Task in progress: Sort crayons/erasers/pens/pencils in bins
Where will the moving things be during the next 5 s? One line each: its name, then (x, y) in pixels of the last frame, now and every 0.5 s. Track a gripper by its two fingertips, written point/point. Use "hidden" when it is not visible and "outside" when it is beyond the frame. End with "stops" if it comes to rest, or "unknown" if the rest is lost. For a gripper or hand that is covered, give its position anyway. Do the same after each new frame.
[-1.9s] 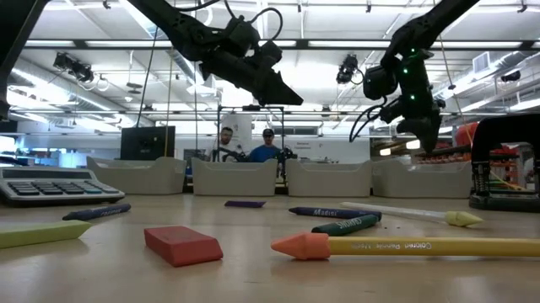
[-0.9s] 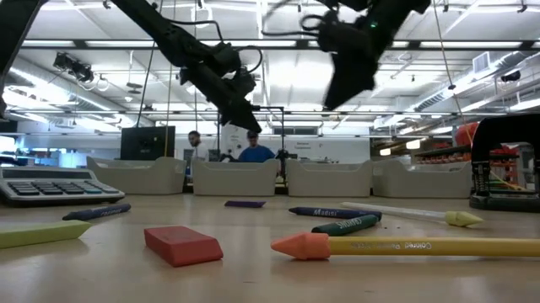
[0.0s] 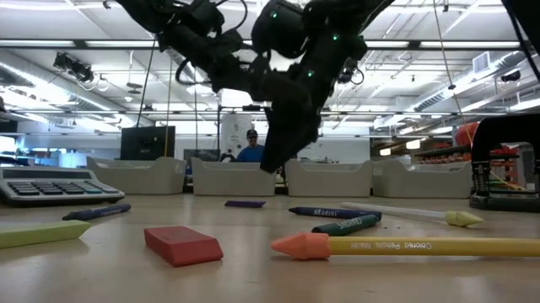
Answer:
purple eraser: (245, 204) (245, 204) (242, 202) (239, 200) (236, 199) (246, 170) (255, 148) (261, 141) hidden hidden hidden
robot's left gripper: (255, 91)/(256, 90) (253, 97)/(254, 97) (251, 99)/(251, 99) (251, 101)/(252, 100) (242, 108)/(242, 108) (237, 109)/(237, 109) (244, 100)/(245, 100) (236, 97)/(236, 97) (240, 89)/(240, 89) stops
robot's right gripper: (265, 168)/(271, 171) (248, 200)/(258, 199) (246, 206)/(256, 204) (241, 206)/(251, 204) (244, 205)/(247, 204) (253, 191)/(255, 190) (265, 140)/(266, 139) (263, 143)/(264, 143) (265, 144)/(269, 143) (286, 153)/(289, 154) (326, 143)/(333, 146)

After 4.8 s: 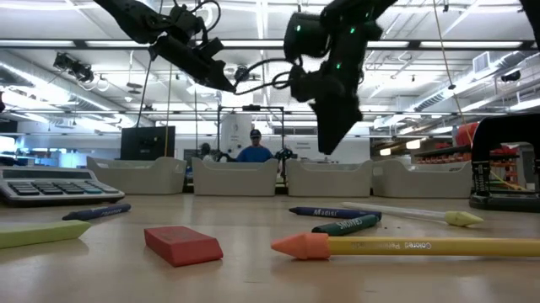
white pencil with yellow eraser cap: (413, 214) (413, 214) (413, 214) (413, 214) (413, 214) (415, 214) (417, 214) (402, 193) (396, 162) (403, 131) (410, 102)
robot's left gripper: (235, 90)/(236, 91) (240, 95)/(241, 94) (252, 124)/(252, 124) (282, 99)/(282, 99) (280, 105)/(280, 105) (287, 105)/(287, 104) (287, 108)/(288, 107) (286, 110)/(287, 109) (283, 114)/(283, 114) (270, 126)/(270, 126) (262, 129)/(262, 129)
robot's right gripper: (323, 152)/(328, 154) (340, 142)/(349, 145) (392, 169)/(403, 170) (421, 197)/(431, 200) (430, 203)/(438, 204) (412, 202)/(418, 202) (397, 224)/(404, 220) (399, 216)/(401, 216) (362, 132)/(363, 131) (384, 127)/(383, 126) (411, 101)/(411, 101)

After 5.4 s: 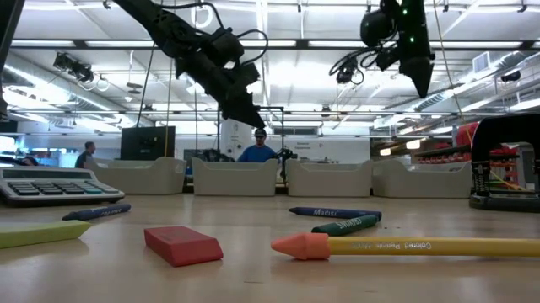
white pencil with yellow eraser cap: (421, 98) (410, 130) (329, 128) (322, 151) (321, 146) (324, 146) (326, 147) (327, 148) (328, 149) hidden hidden
robot's left gripper: (264, 127)/(265, 126) (278, 115)/(278, 115) (284, 106)/(284, 106) (283, 108)/(283, 108) (282, 109)/(282, 109) (286, 102)/(287, 101) (285, 91)/(286, 90) (286, 96)/(287, 95) (299, 74)/(299, 72) (281, 61)/(282, 58) (280, 52)/(281, 49)
robot's right gripper: (425, 98)/(425, 97) (415, 132)/(415, 131) (333, 129)/(334, 129) (324, 152)/(325, 152) (322, 147)/(323, 147) (324, 147)/(325, 147) (323, 146)/(324, 147) (330, 149)/(331, 150) (328, 149)/(328, 149) (333, 162)/(334, 163) (333, 162)/(336, 163)

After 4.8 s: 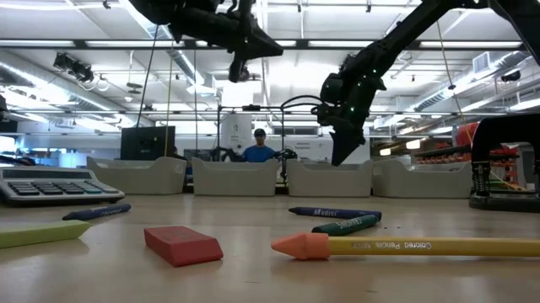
robot's left gripper: (282, 52)/(283, 49) (258, 65)/(259, 61) (227, 92)/(229, 89) (175, 109)/(182, 105) (146, 114)/(163, 109) (138, 114)/(162, 110) (156, 117)/(172, 109) (176, 110)/(196, 99) (181, 99)/(203, 86) (145, 104)/(167, 92) (91, 128)/(121, 125)
robot's right gripper: (333, 164)/(335, 165) (334, 129)/(339, 132) (327, 87)/(332, 96) (307, 102)/(313, 109) (310, 106)/(317, 111) (311, 110)/(317, 114) (318, 116)/(326, 120) (343, 120)/(348, 124) (344, 122)/(348, 125) (335, 118)/(340, 121) (343, 118)/(346, 122)

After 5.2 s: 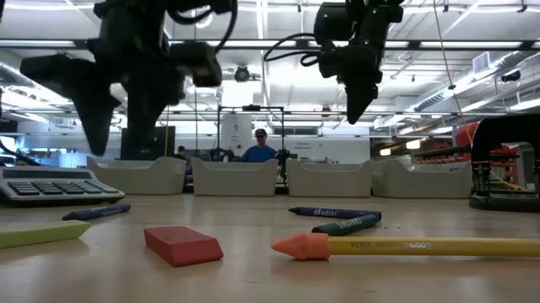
blue crayon: (97, 212) (97, 212) (97, 212) (97, 212) (99, 212) (102, 213) (102, 213) (104, 212) (118, 197) (148, 165) (163, 131)
robot's left gripper: (97, 153)/(131, 151) (85, 189)/(122, 192) (79, 216)/(116, 221) (88, 215)/(125, 220) (108, 218)/(121, 219) (109, 218)/(123, 219) (107, 218)/(119, 219) (99, 217)/(112, 218) (115, 197)/(122, 197) (150, 167)/(156, 167) (163, 133)/(168, 132)
robot's right gripper: (351, 119)/(352, 123) (359, 117)/(358, 121) (352, 117)/(351, 121) (345, 116)/(345, 120) (345, 116)/(345, 120) (340, 107)/(341, 111) (307, 31)/(310, 34) (324, 74)/(327, 77) (336, 83)/(339, 87) (334, 82)/(336, 86) (327, 88)/(330, 91)

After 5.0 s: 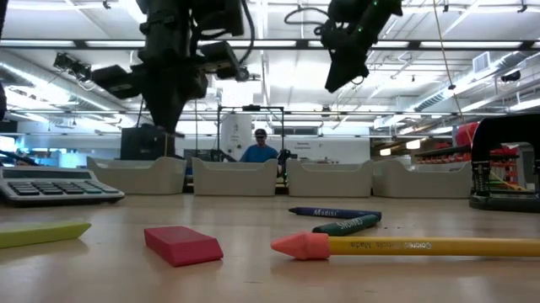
blue crayon: (163, 131) (166, 112) (157, 117) (152, 130) (151, 152) (149, 162) hidden hidden hidden hidden hidden
robot's left gripper: (163, 133)/(168, 132) (166, 113)/(169, 112) (158, 112)/(160, 112) (151, 128)/(153, 129) (153, 151)/(154, 152) (154, 164)/(155, 165) (165, 167)/(166, 167) (162, 167)/(163, 168) (161, 167)/(163, 168) (155, 151)/(159, 153) (163, 110)/(170, 109)
robot's right gripper: (327, 88)/(330, 91) (336, 142)/(341, 146) (323, 157)/(331, 164) (305, 110)/(310, 121) (307, 78)/(312, 89) (299, 77)/(305, 85) (300, 79)/(307, 86) (297, 72)/(304, 81) (296, 70)/(303, 79) (295, 69)/(303, 77) (330, 73)/(334, 82)

